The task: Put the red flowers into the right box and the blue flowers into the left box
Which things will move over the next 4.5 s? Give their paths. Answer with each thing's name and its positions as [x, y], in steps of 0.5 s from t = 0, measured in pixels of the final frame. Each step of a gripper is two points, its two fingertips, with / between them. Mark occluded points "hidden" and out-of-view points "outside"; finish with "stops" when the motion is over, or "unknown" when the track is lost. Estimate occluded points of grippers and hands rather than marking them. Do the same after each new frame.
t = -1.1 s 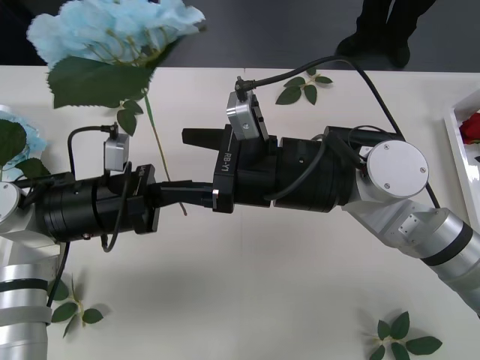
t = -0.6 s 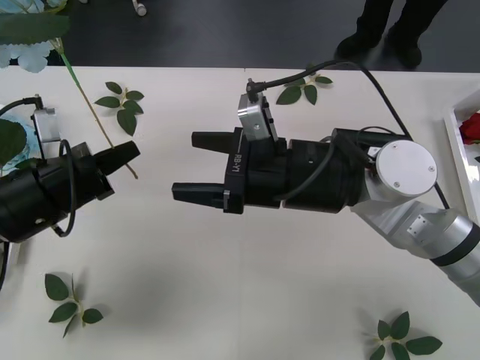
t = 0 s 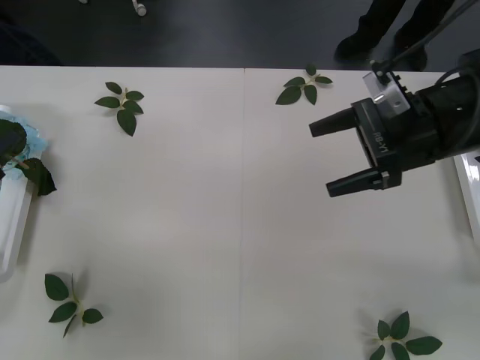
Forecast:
robot's left gripper: [4, 135]/[4, 135] outside outside outside outside [11, 160]/outside [74, 177]/[41, 168] [91, 180]/[68, 142] [100, 180]/[90, 134] [106, 186]/[98, 139]
robot's right gripper: [329, 184]/[314, 132] [387, 193]/[364, 147] [398, 196]/[373, 149] [393, 195]/[370, 146] [387, 235]/[363, 183] [373, 232]/[355, 179] stops

